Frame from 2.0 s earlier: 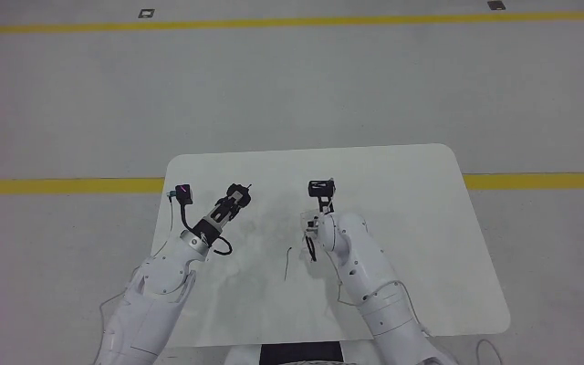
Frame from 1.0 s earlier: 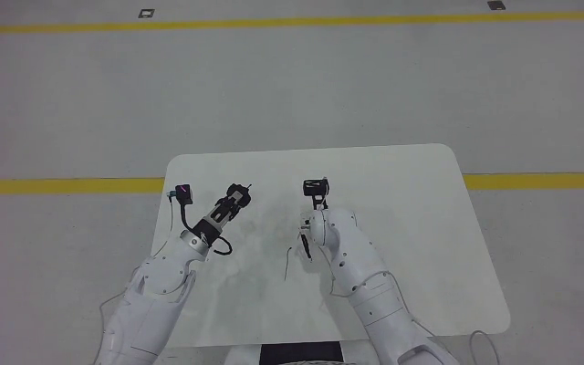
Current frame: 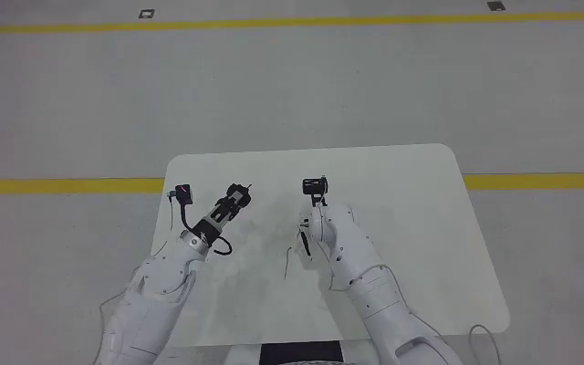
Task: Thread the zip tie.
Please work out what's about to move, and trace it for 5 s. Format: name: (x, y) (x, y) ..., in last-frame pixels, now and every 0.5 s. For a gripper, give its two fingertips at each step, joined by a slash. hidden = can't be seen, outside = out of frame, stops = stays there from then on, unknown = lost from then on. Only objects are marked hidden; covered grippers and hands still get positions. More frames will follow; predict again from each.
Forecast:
black zip tie: (301, 224) (300, 224) (303, 222) (316, 214) (320, 202) (310, 201) (310, 199) (319, 190) (313, 186) (304, 186) (297, 184)
black zip tie: (238, 197) (238, 197) (238, 197) (238, 197) (238, 197) (238, 197) (239, 198) (244, 204) (257, 215) (259, 217) (261, 219)
left gripper: (241, 193)/(244, 193) (241, 193)/(244, 193) (241, 193)/(244, 193) (241, 193)/(244, 193) (241, 193)/(244, 193) (241, 193)/(244, 193) (242, 194)/(244, 194) (247, 199)/(250, 199) (259, 211)/(263, 212) (262, 213)/(265, 214) (263, 215)/(267, 215)
right gripper: (300, 223)/(305, 222) (299, 223)/(303, 222) (302, 221)/(306, 220) (315, 213)/(318, 211) (320, 199)/(322, 198) (310, 197)/(312, 197) (310, 195)/(311, 196) (320, 186)/(320, 188) (314, 182)/(314, 185) (305, 182)/(305, 184) (298, 180)/(299, 182)

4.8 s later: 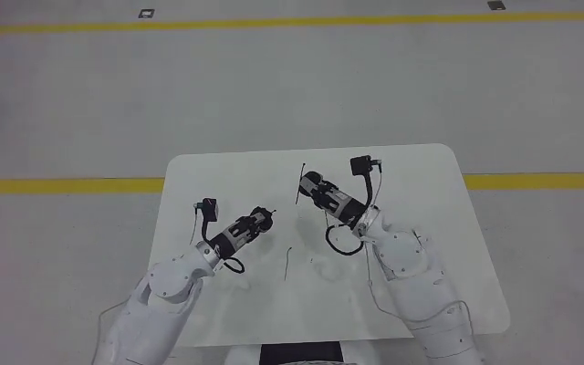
black zip tie: (300, 183) (293, 184) (286, 186) (279, 187) (276, 189) stops
right gripper: (301, 180)/(302, 182) (293, 181)/(295, 182) (286, 183)/(287, 183) (279, 185)/(281, 184) (276, 187)/(278, 186) stops

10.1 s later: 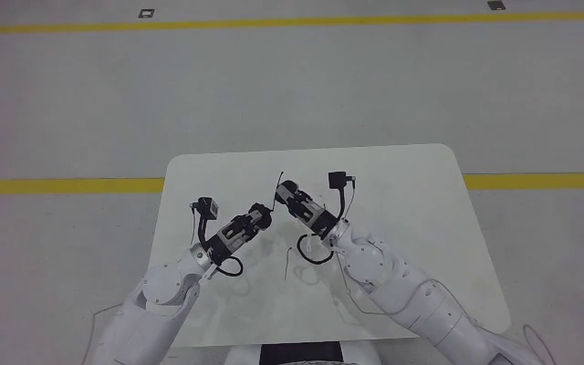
black zip tie: (276, 191) (279, 190) (282, 188) (289, 184) (294, 180) stops
black zip tie: (258, 217) (259, 217) (261, 219) (263, 216) (263, 212) stops
left gripper: (261, 213)/(266, 214) (261, 213)/(266, 214) (262, 215)/(267, 215) (264, 212)/(269, 212) (264, 209)/(268, 208) (264, 205)/(268, 203) stops
right gripper: (276, 187)/(278, 188) (280, 186)/(281, 187) (284, 184)/(286, 184) (291, 180)/(292, 180) (296, 177)/(297, 177) stops

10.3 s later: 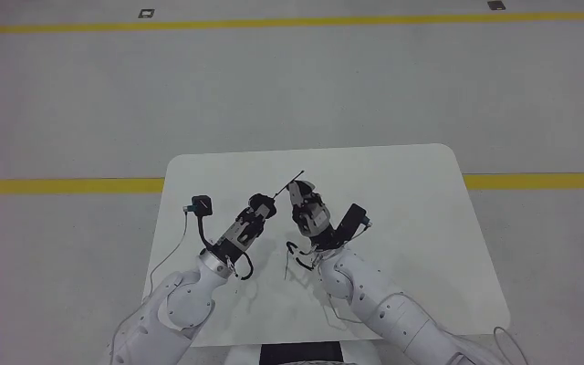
black zip tie: (289, 183) (287, 184) (286, 185) (284, 186) (281, 188) (279, 189) (285, 188) (294, 186) (298, 182) (292, 175) (286, 172)
black zip tie: (264, 207) (264, 207) (264, 207) (265, 206) (264, 206) (264, 205) (270, 205) (277, 205) (281, 203) (280, 199) (277, 196)
left gripper: (267, 205)/(269, 202) (268, 205)/(269, 201) (268, 205)/(270, 201) (268, 204)/(270, 201) (268, 204)/(270, 200) (267, 203)/(269, 200) (272, 202)/(275, 200) (278, 201)/(283, 200) (281, 199)/(287, 198) (277, 195)/(286, 194) (273, 192)/(283, 192)
right gripper: (290, 184)/(294, 182) (288, 185)/(292, 182) (287, 186)/(291, 183) (285, 186)/(289, 183) (282, 188)/(287, 185) (280, 189)/(284, 186) (287, 196)/(302, 183) (297, 205)/(325, 180) (302, 210)/(339, 178) (300, 212)/(337, 178) (297, 214)/(335, 179)

